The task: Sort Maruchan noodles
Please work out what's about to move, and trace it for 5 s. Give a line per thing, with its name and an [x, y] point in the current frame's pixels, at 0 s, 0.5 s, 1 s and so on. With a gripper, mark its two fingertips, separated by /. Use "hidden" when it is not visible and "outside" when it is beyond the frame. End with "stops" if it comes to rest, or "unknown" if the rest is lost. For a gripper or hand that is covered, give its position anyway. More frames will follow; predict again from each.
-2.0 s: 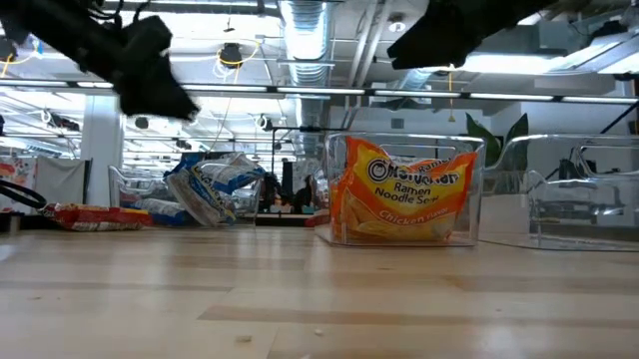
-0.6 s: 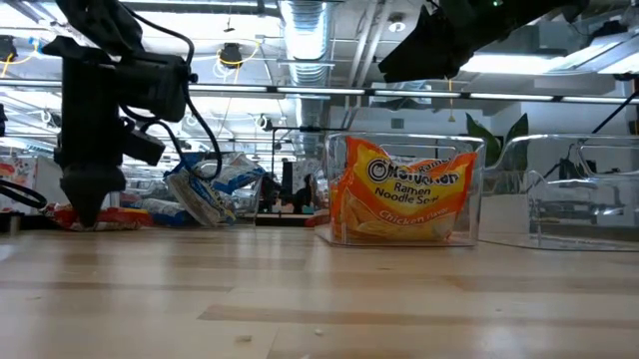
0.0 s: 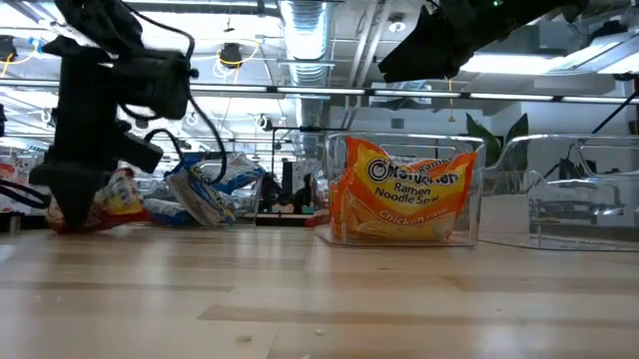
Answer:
red ramen packet: [98, 206] [143, 202] [189, 178] [168, 213] [160, 227] [169, 229] [190, 227] [201, 224] [218, 169] [254, 155] [271, 225]
robot's left gripper: [76, 226]/[76, 226] [137, 178]/[137, 178] [200, 92]/[200, 92] [187, 115]/[187, 116] [185, 158]/[152, 154] [197, 203]/[173, 206] [200, 244]/[181, 252] [194, 243]/[194, 243] [211, 125]/[211, 125] [265, 64]/[265, 64] [267, 48]/[267, 48]
robot's right gripper: [380, 67]/[385, 78] [380, 67]/[385, 78] [380, 67]/[385, 78] [380, 67]/[385, 78] [380, 67]/[385, 78] [380, 67]/[385, 78] [380, 68]/[386, 79] [382, 71]/[387, 82] [381, 69]/[386, 80] [372, 26]/[377, 41] [350, 44]/[354, 64]

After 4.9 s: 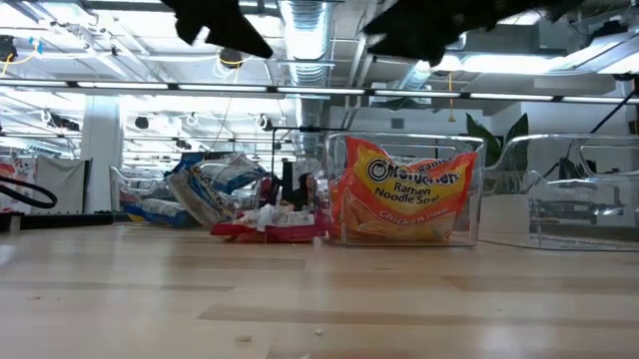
red ramen packet: [271, 225] [271, 225] [271, 225] [273, 224] [266, 198] [272, 140] [385, 83] [513, 135] [525, 190] [529, 223] [529, 223]
robot's left gripper: [273, 52]/[273, 52] outside outside outside outside outside outside outside stops
robot's right gripper: [364, 31]/[368, 51] [292, 115]/[299, 119] [258, 172]/[264, 168] [263, 224]/[272, 215] [273, 222]/[273, 222] [248, 107]/[248, 107] [382, 58]/[382, 58] [498, 122]/[498, 122] [492, 137]/[498, 136] [372, 68]/[377, 73] [333, 120]/[348, 126]

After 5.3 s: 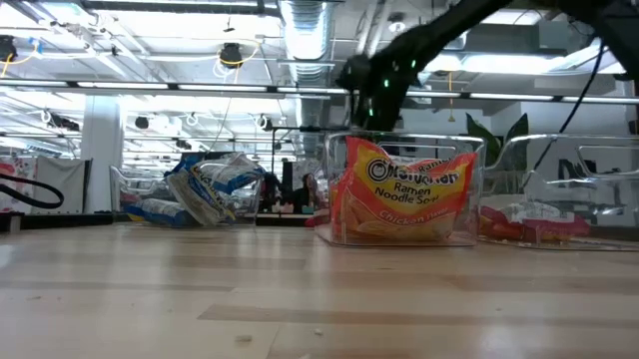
red ramen packet: [355, 217] [352, 217] hidden hidden hidden [513, 105] [567, 164] [570, 212] stops
robot's left gripper: outside outside outside outside outside outside outside outside [182, 41]/[182, 41] [212, 34]/[212, 34] [194, 16]/[194, 16]
robot's right gripper: [350, 174]/[370, 177] [351, 215]/[373, 219] [359, 217]/[362, 217] [355, 176]/[355, 176] [394, 95]/[394, 95] [508, 93]/[508, 93] [534, 129]/[535, 130] [518, 125]/[522, 127] [435, 104]/[440, 107] [374, 63]/[376, 74] [368, 63]/[371, 73]

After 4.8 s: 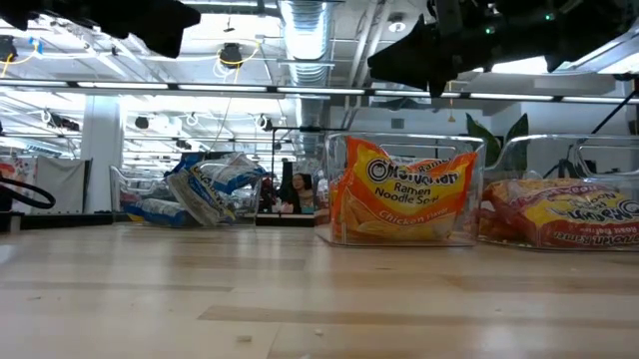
red ramen packet: hidden hidden hidden hidden hidden hidden [169, 228] [134, 229] [134, 229] [145, 230] [161, 219]
robot's left gripper: [199, 20]/[199, 20] outside outside outside outside outside [145, 229]/[145, 229] [146, 160]/[146, 160] [107, 179]/[83, 180] [114, 210]/[88, 206] [126, 216]/[88, 215]
robot's right gripper: [368, 63]/[371, 73] [368, 63]/[371, 74] [369, 68]/[371, 78] [370, 73]/[372, 83] [370, 73]/[372, 84] [370, 74]/[372, 84] [370, 74]/[372, 85] [370, 78]/[373, 88] [371, 79]/[373, 89] [372, 83]/[374, 93] [372, 86]/[375, 96]

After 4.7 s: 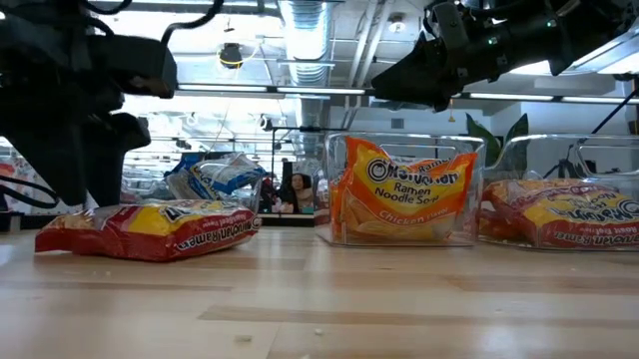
red ramen packet: [150, 230] [168, 211] [186, 192] [283, 59] [380, 81] [471, 113] [529, 188] stops
robot's left gripper: [111, 210]/[80, 204] [127, 243]/[88, 251] [131, 205]/[130, 205] [246, 82]/[246, 82] [348, 105]/[348, 105] [446, 121]/[446, 121] [457, 136]/[466, 137] [355, 98]/[360, 93] [245, 33]/[232, 13] [194, 34]/[176, 17] [192, 79]/[179, 68]
robot's right gripper: [372, 84]/[375, 94] [373, 86]/[375, 97] [372, 86]/[375, 96] outside/[375, 15] outside outside outside outside outside outside outside

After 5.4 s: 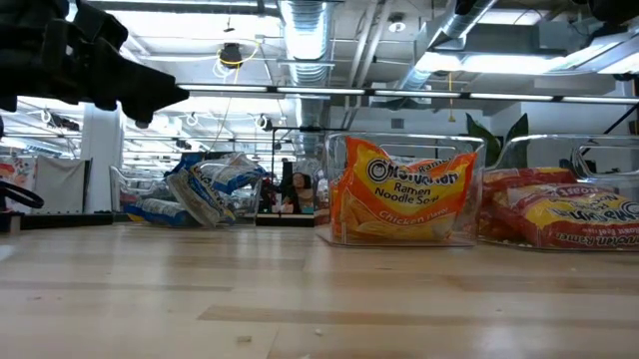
robot's left gripper: [186, 93]/[173, 82] [170, 99]/[167, 97] [162, 98]/[162, 98] stops
robot's right gripper: outside outside outside [466, 24]/[466, 25] [490, 46]/[489, 46] [495, 61]/[495, 61] [497, 79]/[496, 81] [501, 115]/[499, 117] [502, 118]/[499, 120] [502, 117]/[499, 119] [507, 87]/[504, 89]

